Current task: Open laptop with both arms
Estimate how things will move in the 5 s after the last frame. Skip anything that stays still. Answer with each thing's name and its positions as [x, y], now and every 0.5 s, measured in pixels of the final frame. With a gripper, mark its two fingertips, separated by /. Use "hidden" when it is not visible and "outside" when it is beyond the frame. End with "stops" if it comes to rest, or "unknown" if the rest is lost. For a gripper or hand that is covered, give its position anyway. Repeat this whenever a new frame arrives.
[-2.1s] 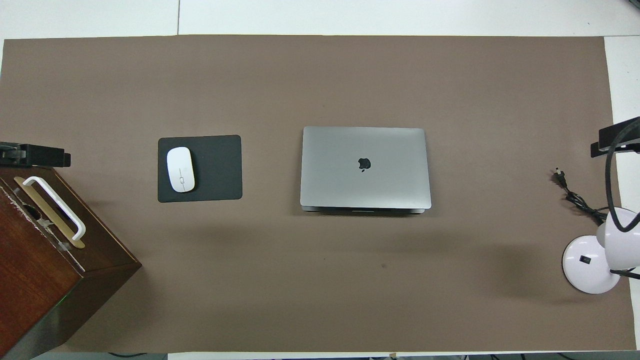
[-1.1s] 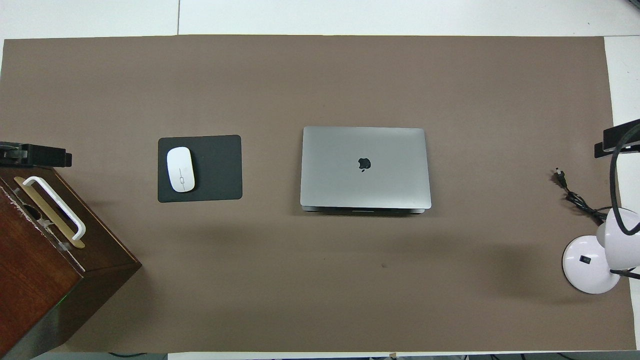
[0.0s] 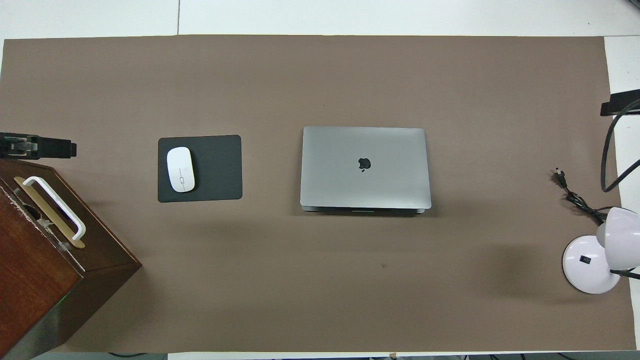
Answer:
robot's left gripper: [69, 149]/[20, 147] [47, 148]/[44, 148] [63, 139]/[62, 139] [121, 156]/[120, 156] [173, 179]/[173, 179] [216, 188]/[216, 187] [251, 192]/[251, 192] [271, 200]/[270, 200] [285, 211]/[285, 211] [297, 209]/[297, 208] [304, 209]/[304, 209]
robot's right gripper: outside/[607, 107] [602, 89]/[561, 78] [527, 93]/[504, 66] [456, 109]/[447, 74] [433, 155]/[428, 121] [409, 197]/[406, 161] [391, 209]/[388, 174] [390, 213]/[385, 179] [388, 215]/[383, 181] stops

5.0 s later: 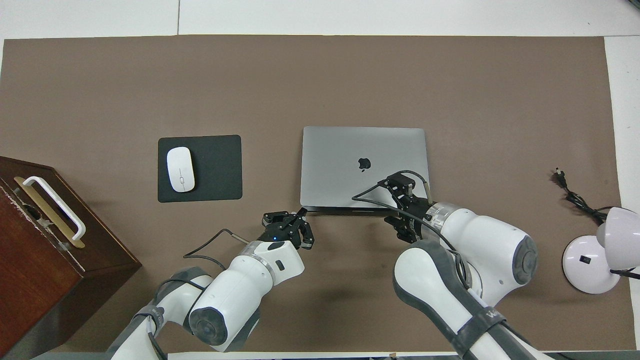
silver laptop: [365, 169] [365, 169] [365, 169] [365, 169] [365, 169] [365, 169] [364, 167] [366, 152] stops
robot's left gripper: [304, 210]/[304, 209] [305, 206]/[305, 206] [307, 200]/[307, 200] [307, 196]/[306, 196] stops
robot's right gripper: [387, 216]/[381, 184] [385, 212]/[379, 179] [383, 207]/[376, 174] [382, 200]/[375, 166] [379, 176]/[374, 142] [384, 148]/[379, 112] [397, 122]/[392, 86] [407, 105]/[403, 68] [411, 98]/[407, 61] [391, 89]/[388, 47] [378, 51]/outside

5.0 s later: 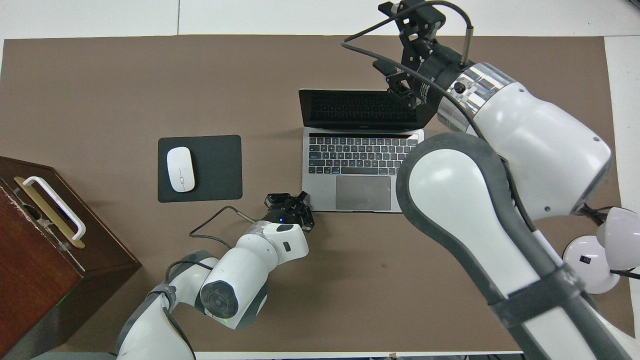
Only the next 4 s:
robot's left gripper: [304, 193]/[304, 193] [294, 183]/[294, 183] [269, 168]/[269, 168] [196, 142]/[191, 141] [115, 145]/[70, 140] [24, 161]/outside [24, 132]/outside [39, 134]/outside [40, 134]/outside
robot's right gripper: [378, 59]/[384, 7] outside outside [572, 49]/[524, 32] outside/[589, 139] outside/[590, 171] outside/[608, 168] outside/[609, 163] outside/[613, 152]

